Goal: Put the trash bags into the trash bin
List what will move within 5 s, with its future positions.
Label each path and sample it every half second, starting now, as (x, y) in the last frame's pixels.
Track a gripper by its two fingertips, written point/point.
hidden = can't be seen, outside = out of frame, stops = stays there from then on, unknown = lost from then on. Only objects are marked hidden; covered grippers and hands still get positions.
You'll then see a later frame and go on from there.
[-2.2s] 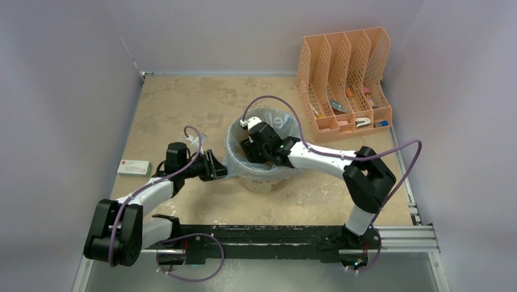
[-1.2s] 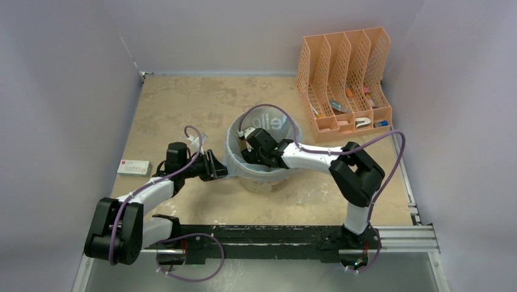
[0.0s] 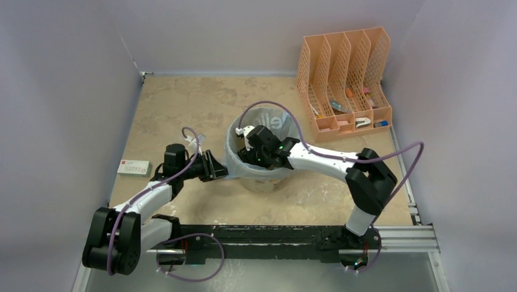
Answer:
beige round trash bin: (263, 150) (263, 150) (262, 150) (262, 150) (262, 150) (261, 150) (262, 150) (262, 150) (250, 154) (237, 159) (237, 159)
translucent blue trash bag: (263, 144) (263, 145) (262, 144) (262, 145) (262, 144) (261, 144) (262, 144) (262, 144) (250, 149) (236, 155) (236, 155)
robot's left gripper: (227, 173)/(231, 172) (226, 174)/(230, 172) (226, 174)/(230, 173) (227, 175)/(231, 173) (226, 175)/(231, 173) (226, 175)/(231, 173) (222, 174)/(230, 171) (207, 168)/(222, 161) (203, 131)/(220, 136) (246, 139)/(261, 152) (246, 148)/(261, 157)
robot's right gripper: (246, 173)/(256, 166) (248, 181)/(258, 174) (243, 170)/(253, 164) (246, 181)/(254, 175) (244, 176)/(252, 170) (245, 176)/(255, 170) (245, 141)/(263, 132) (315, 108)/(335, 116) (293, 147)/(308, 152) (278, 153)/(294, 155) (274, 160)/(287, 163)

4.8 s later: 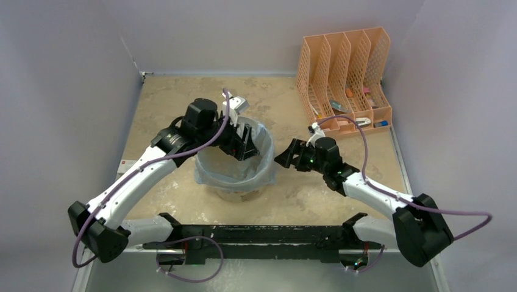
robot's left gripper: (244, 141)/(259, 152) (250, 161)/(263, 169) (247, 177)/(259, 184) (248, 187)/(257, 193) (251, 189)/(259, 194) (251, 184)/(260, 190) (253, 194)/(261, 199) (253, 189)/(262, 194) (253, 186)/(264, 192) (255, 177)/(266, 185) (250, 176)/(263, 184)
robot's right gripper: (275, 158)/(289, 161) (273, 159)/(285, 163) (272, 163)/(283, 168) (272, 167)/(283, 172) (273, 168)/(283, 172) (272, 169)/(282, 173) (273, 166)/(284, 169) (274, 164)/(286, 168) (274, 169)/(286, 173) (274, 164)/(286, 168) (274, 164)/(286, 167)

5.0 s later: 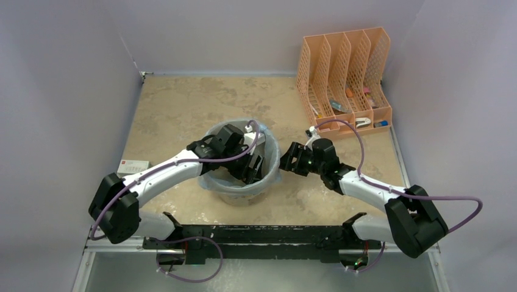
robot's left gripper: (249, 176)/(263, 184) (256, 171)/(265, 180) (254, 185)/(262, 190) (251, 188)/(259, 194) (252, 177)/(262, 185) (254, 172)/(263, 180) (252, 186)/(259, 191) (252, 183)/(258, 188) (250, 191)/(257, 195) (251, 188)/(258, 192) (250, 192)/(258, 197)

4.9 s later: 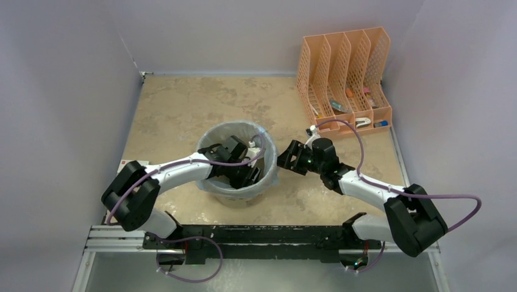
beige round trash bin: (237, 164) (238, 166) (239, 167) (244, 164) (249, 161) (253, 158) stops
translucent blue trash bag: (237, 161) (238, 164) (239, 165) (244, 161) (249, 157) (253, 154) stops
robot's left gripper: (250, 192)/(258, 197) (245, 193)/(260, 201) (246, 192)/(260, 200) (245, 198)/(260, 205) (251, 197)/(267, 202) (258, 185)/(274, 192) (258, 185)/(272, 193) (261, 174)/(274, 185) (249, 142)/(267, 157) (195, 134)/(222, 132) (186, 157)/(207, 146)
robot's right gripper: (273, 161)/(284, 165) (273, 162)/(284, 166) (273, 162)/(284, 166) (273, 162)/(285, 166) (278, 155)/(292, 161) (285, 153)/(299, 160) (284, 156)/(297, 163) (283, 158)/(296, 165) (284, 155)/(297, 161) stops

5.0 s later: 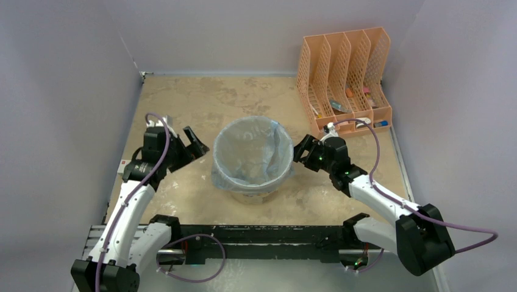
robot's left gripper: (188, 160)/(208, 149) (209, 180)/(222, 170) (213, 176)/(223, 168) (218, 173)/(224, 170) (222, 168)/(226, 165) (219, 166)/(227, 161) (215, 171)/(225, 165) (221, 176)/(226, 172) (219, 166)/(227, 159) (213, 173)/(224, 166) (220, 173)/(226, 170)
robot's right gripper: (286, 152)/(299, 159) (286, 152)/(298, 158) (288, 154)/(295, 158) (288, 160)/(292, 162) (287, 165)/(292, 167) (290, 161)/(299, 165) (291, 167)/(300, 171) (288, 171)/(295, 175) (291, 166)/(299, 172) (296, 154)/(306, 161) (295, 160)/(301, 163)

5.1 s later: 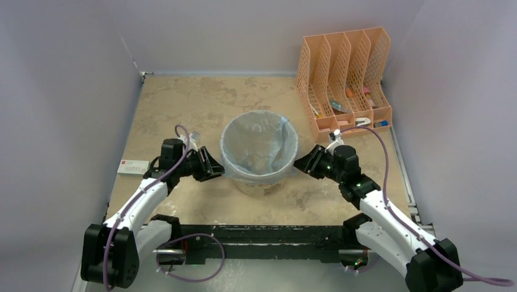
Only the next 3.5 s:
robot's left gripper: (221, 173)/(226, 170) (222, 174)/(227, 171) (222, 174)/(227, 171) (222, 174)/(227, 171) (219, 175)/(226, 171) (204, 169)/(219, 161) (192, 157)/(211, 149) (176, 136)/(199, 129)
robot's right gripper: (293, 163)/(298, 165) (297, 160)/(305, 164) (302, 158)/(309, 156) (285, 177)/(291, 173) (285, 170)/(292, 168) (302, 152)/(314, 154) (307, 134)/(325, 142) (312, 113)/(332, 121)

